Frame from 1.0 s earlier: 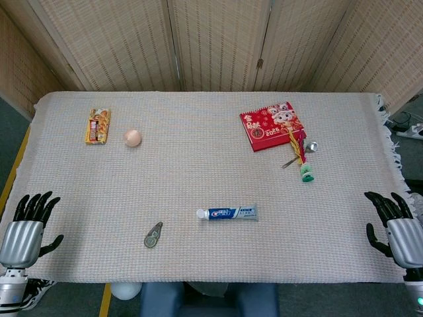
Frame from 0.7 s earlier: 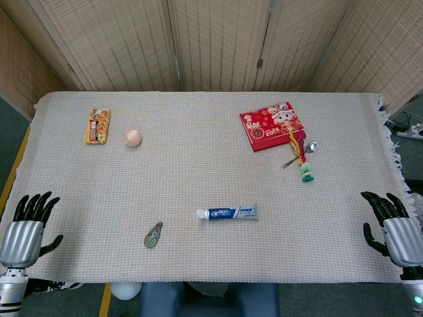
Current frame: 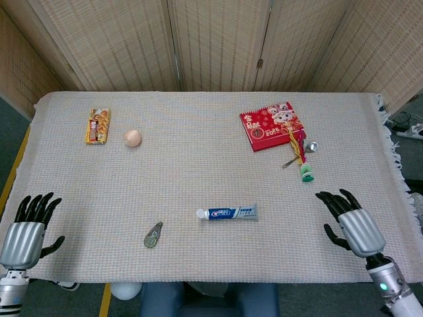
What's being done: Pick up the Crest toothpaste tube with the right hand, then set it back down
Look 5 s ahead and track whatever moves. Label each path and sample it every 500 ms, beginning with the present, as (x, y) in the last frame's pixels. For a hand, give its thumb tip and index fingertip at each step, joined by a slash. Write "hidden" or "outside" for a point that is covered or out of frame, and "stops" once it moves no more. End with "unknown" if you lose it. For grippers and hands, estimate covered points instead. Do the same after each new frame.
blue Crest toothpaste tube: (229, 213) (229, 213) (229, 213) (228, 213) (226, 213) (221, 213) (217, 204) (210, 203) (208, 204) (205, 204) (204, 203)
left robot hand: (63, 237)/(61, 199) (63, 238)/(61, 200) (60, 240)/(57, 202) (59, 240)/(56, 202) (62, 238)/(60, 200) (77, 229)/(80, 192) (122, 216)/(135, 197) (151, 227)/(172, 208) (159, 226)/(178, 208) (158, 225)/(173, 205) (150, 225)/(166, 197)
right robot hand: (326, 225)/(316, 194) (266, 231)/(248, 197) (235, 228)/(219, 205) (235, 223)/(224, 205) (232, 218)/(223, 205) (228, 218)/(219, 205) (228, 207)/(217, 196) (220, 206)/(209, 195) (218, 206)/(207, 196) (216, 207)/(206, 196) (214, 207)/(206, 196)

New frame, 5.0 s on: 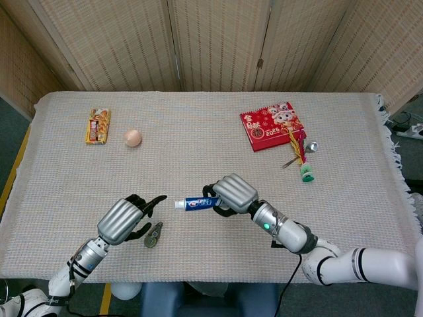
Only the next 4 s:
blue Crest toothpaste tube: (204, 203) (196, 213) (180, 222) (171, 221) (167, 221) (168, 221) (192, 215) (217, 213) (217, 213)
left robot hand: (150, 225)/(166, 197) (147, 221)/(153, 176) (147, 215)/(157, 173) (158, 222)/(167, 175) (166, 225)/(175, 177) (167, 225)/(176, 176) (153, 216)/(157, 172) (143, 213)/(143, 170) (118, 210)/(106, 166)
right robot hand: (214, 207)/(206, 196) (204, 219)/(197, 206) (186, 228)/(180, 215) (175, 228)/(169, 214) (171, 228)/(166, 215) (172, 228)/(167, 215) (197, 221)/(190, 208) (223, 215)/(210, 199) (265, 199)/(252, 174)

